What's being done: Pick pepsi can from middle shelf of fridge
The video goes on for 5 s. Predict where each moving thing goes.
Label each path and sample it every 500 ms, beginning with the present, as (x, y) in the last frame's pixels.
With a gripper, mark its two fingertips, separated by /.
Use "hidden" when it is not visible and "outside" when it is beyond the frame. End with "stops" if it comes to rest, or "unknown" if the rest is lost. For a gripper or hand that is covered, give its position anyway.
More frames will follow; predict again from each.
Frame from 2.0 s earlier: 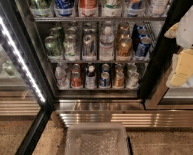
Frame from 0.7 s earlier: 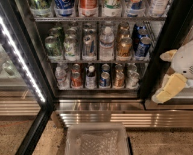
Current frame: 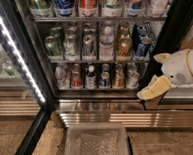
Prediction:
robot gripper: (138, 95)/(154, 57) (134, 94)/(151, 58) (132, 91)/(149, 59) (130, 86)/(146, 60) (129, 81)/(144, 61) (128, 79)/(148, 54) (128, 72)/(151, 47) (126, 69)/(151, 45) (125, 65)/(150, 43) (126, 62)/(151, 40) (129, 59)/(154, 37)

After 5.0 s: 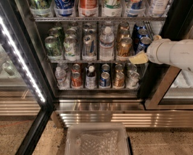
robot gripper: (129, 59)/(154, 37) (129, 59)/(154, 37) (128, 59)/(154, 38) (126, 60)/(153, 39) (124, 60)/(152, 40) (122, 58)/(150, 39) (123, 54)/(149, 38) (130, 49)/(148, 39) (131, 50)/(149, 39) (132, 50)/(150, 40) (135, 50)/(153, 40)

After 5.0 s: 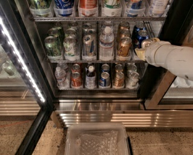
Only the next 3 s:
blue Pepsi can: (144, 49) (140, 47) (141, 45) (142, 43) (147, 38) (143, 45) (141, 48)
blue Pepsi can: (138, 33) (140, 39) stops
robot gripper: (135, 50)/(153, 40) (131, 47)/(147, 36) (131, 45)/(147, 32) (133, 41)/(148, 29) (141, 34)/(155, 24) (139, 36)/(151, 30) (137, 40)/(149, 33)

